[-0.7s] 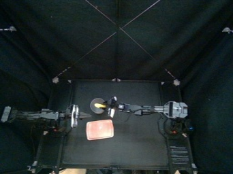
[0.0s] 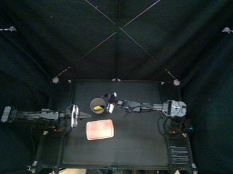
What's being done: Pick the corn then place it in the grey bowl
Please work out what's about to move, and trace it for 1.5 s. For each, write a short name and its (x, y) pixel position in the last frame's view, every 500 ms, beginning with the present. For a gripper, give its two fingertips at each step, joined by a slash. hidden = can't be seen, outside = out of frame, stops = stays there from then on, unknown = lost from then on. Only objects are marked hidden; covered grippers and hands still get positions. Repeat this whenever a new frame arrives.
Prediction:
right gripper: (102, 97)/(99, 106) (119, 98)/(117, 108) (130, 107)/(130, 117) (138, 114)/(139, 125)

